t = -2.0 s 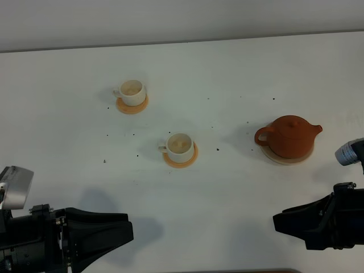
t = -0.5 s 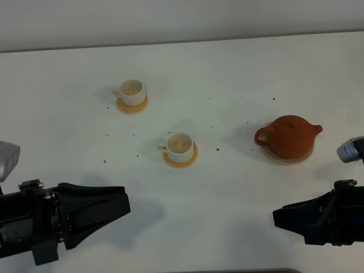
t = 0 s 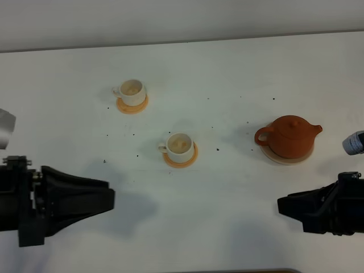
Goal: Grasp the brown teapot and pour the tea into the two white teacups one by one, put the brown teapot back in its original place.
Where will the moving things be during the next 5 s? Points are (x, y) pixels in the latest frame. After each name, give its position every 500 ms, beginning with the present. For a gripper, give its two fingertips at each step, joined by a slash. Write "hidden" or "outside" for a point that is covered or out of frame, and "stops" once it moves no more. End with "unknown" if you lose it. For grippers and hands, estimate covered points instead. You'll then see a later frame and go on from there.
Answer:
left gripper: (114, 199)/(109, 189) (31, 229)/(15, 220) outside outside outside outside outside outside outside outside outside
right gripper: (278, 206)/(288, 200) (279, 180)/(290, 174) (280, 179)/(291, 173) (280, 179)/(291, 173) (280, 179)/(291, 173) (280, 179)/(291, 173) (272, 123)/(284, 117) (254, 101)/(265, 97) (242, 114)/(257, 108) (237, 132)/(254, 124) (243, 140)/(261, 131)

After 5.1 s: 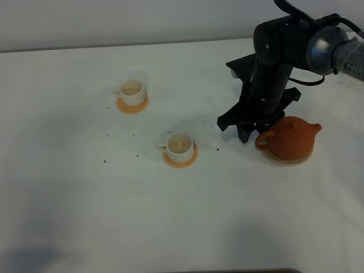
brown teapot: (290, 138) (289, 140) (288, 141) (288, 141) (288, 141) (288, 141) (289, 144) (289, 146) (290, 148) stops
round beige saucer: (286, 143) (285, 144) (284, 146) (284, 146) (284, 146) (284, 146) (284, 148) (284, 150) (284, 151) stops
right gripper: (244, 142)/(262, 133) (246, 150)/(264, 141) (247, 158)/(265, 149) (241, 161)/(258, 153) (238, 165)/(254, 157) (243, 172)/(258, 164) (250, 175)/(265, 166) (258, 178)/(273, 168) (264, 187)/(279, 177) (268, 179)/(284, 170) (271, 166)/(290, 156)

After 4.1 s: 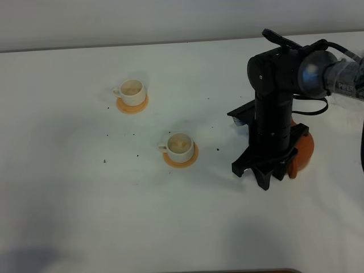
right gripper: (265, 189)/(280, 180) (269, 176)/(286, 166) (272, 163)/(291, 153) (276, 150)/(297, 140) (290, 156)/(312, 146) (300, 165)/(324, 153) (305, 168)/(327, 156) (310, 168)/(330, 155) (310, 170)/(330, 157) (310, 170)/(328, 159) (315, 168)/(324, 162)

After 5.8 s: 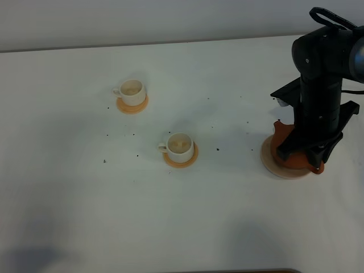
brown teapot: (296, 147) (295, 142) (290, 127) (260, 99) (234, 97) (220, 101) (195, 85) (179, 81) (171, 76) (163, 71) (159, 68)
right gripper: (316, 168)/(324, 163) (315, 161)/(323, 156) (310, 146)/(318, 141) (282, 119)/(288, 114) (258, 115)/(263, 111) (247, 116)/(251, 111) (220, 97)/(224, 93) (204, 92)/(207, 88) (195, 83)/(198, 78) (187, 73)/(189, 69) (182, 67)/(184, 62)

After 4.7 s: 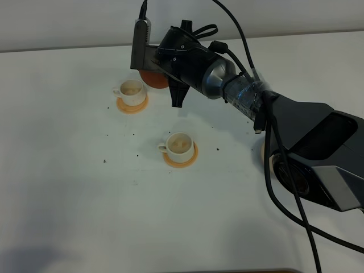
brown teapot: (159, 69) (158, 67) (158, 64) (154, 61) (151, 59) (149, 56) (147, 56) (145, 58) (143, 58) (142, 55) (141, 53)
right gripper: (183, 69)/(185, 65) (181, 64)/(183, 60) (179, 59)/(180, 55) (176, 55)/(176, 50) (173, 50)/(173, 46) (172, 47)/(171, 43) (170, 46)/(169, 41) (169, 46)/(167, 41) (166, 44)/(165, 40) (165, 41)/(163, 37) (163, 37)/(161, 34)

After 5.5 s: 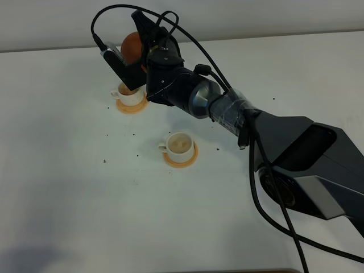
brown teapot: (140, 51) (142, 48) (144, 47) (145, 45) (146, 44) (144, 41) (143, 40) (142, 41) (143, 44) (150, 48) (156, 46)
right gripper: (162, 34)/(160, 31) (163, 31)/(161, 28) (164, 29)/(162, 26) (166, 27)/(163, 24) (166, 25)/(163, 22) (163, 21)/(160, 18) (162, 20)/(159, 18) (161, 21)/(158, 18) (163, 26)/(160, 23) (172, 34)/(170, 31) (180, 36)/(178, 31)

